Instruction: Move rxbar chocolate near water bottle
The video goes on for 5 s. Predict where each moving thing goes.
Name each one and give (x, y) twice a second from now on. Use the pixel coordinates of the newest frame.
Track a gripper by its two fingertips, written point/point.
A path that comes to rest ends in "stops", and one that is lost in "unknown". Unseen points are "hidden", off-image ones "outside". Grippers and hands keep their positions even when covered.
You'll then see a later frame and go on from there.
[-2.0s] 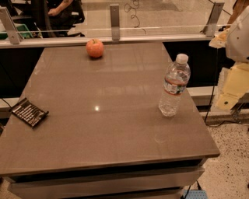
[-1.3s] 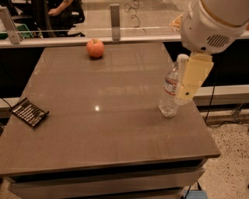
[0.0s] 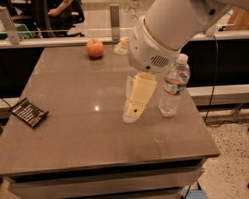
black rxbar chocolate bar: (29, 113) (29, 113) (29, 113) (29, 113) (29, 113) (29, 113) (29, 113) (29, 113) (29, 112) (29, 110) (33, 108)
robot gripper: (129, 120)/(115, 51) (121, 114)/(112, 48) (93, 111)/(93, 48) (61, 113)/(71, 54) (41, 123)/(54, 67) (29, 132)/(42, 79) (21, 134)/(37, 85) (23, 134)/(38, 88) (26, 128)/(37, 96) (32, 119)/(36, 104) (39, 112)/(40, 104)

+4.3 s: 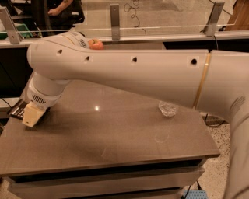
black rxbar chocolate bar: (28, 111) (32, 109) (35, 106) (45, 102) (54, 105) stops
robot gripper: (28, 123)/(35, 103) (37, 113)/(39, 104) (42, 108)/(43, 102) (54, 96)/(55, 92) (70, 78)/(71, 74) (79, 74)/(80, 69) (73, 79)/(74, 73) (55, 103)/(64, 74) (45, 119)/(58, 72) (44, 126)/(58, 78) (44, 130)/(58, 81)

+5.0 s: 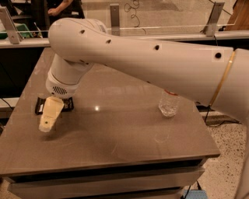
black rxbar chocolate bar: (54, 105) (54, 105) (54, 105) (53, 106) (51, 107) (53, 106) (58, 103) (75, 103) (97, 112) (121, 123) (147, 136)
robot gripper: (44, 130)/(58, 81) (47, 129)/(60, 83) (49, 128)/(61, 85) (52, 119)/(58, 95) (53, 115)/(56, 99) (56, 114)/(59, 99) (60, 110)/(63, 95) (76, 111)/(80, 95) (98, 121)/(103, 105) (122, 132)/(127, 116) (148, 146)/(155, 129)

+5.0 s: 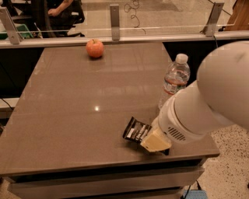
black rxbar chocolate bar: (147, 136) (163, 140) (171, 139) (175, 135) (178, 131) (179, 127) stops
clear plastic water bottle: (174, 86) (174, 86) (174, 86) (174, 86) (175, 85) (176, 83) (177, 82) stops
robot gripper: (148, 146)/(155, 129) (164, 150)/(171, 133) (172, 149)/(179, 132) (176, 144)/(183, 128) (178, 139)/(185, 123) (179, 135)/(186, 120) (179, 133)/(186, 118) (174, 140)/(191, 109) (176, 150)/(203, 102) (183, 155)/(212, 101) (190, 157)/(216, 100)

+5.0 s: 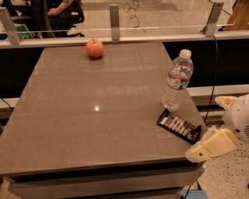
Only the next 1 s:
robot gripper: (190, 157)/(216, 100) (197, 148)/(221, 92) (215, 119)/(231, 69)

